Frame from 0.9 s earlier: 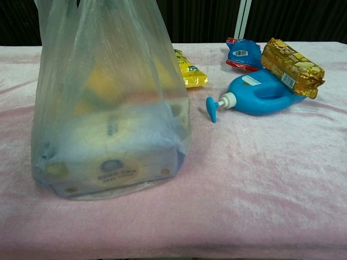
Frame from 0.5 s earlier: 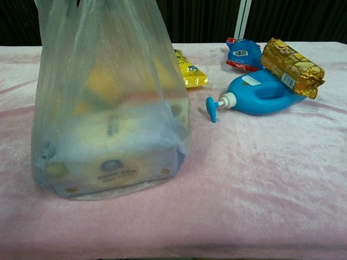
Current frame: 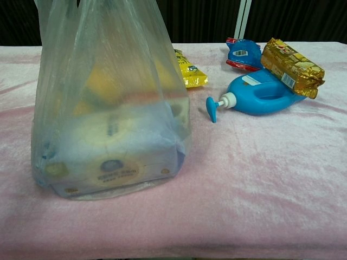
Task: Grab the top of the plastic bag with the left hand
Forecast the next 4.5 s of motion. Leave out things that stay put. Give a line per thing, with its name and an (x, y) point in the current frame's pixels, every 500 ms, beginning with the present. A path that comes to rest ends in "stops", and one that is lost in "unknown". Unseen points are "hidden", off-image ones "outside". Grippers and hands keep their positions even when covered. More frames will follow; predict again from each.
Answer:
translucent plastic bag of groceries: (108, 102) (108, 102) (108, 102) (108, 102) (109, 102) (114, 104) (121, 101) (122, 95) (143, 84) (155, 77)

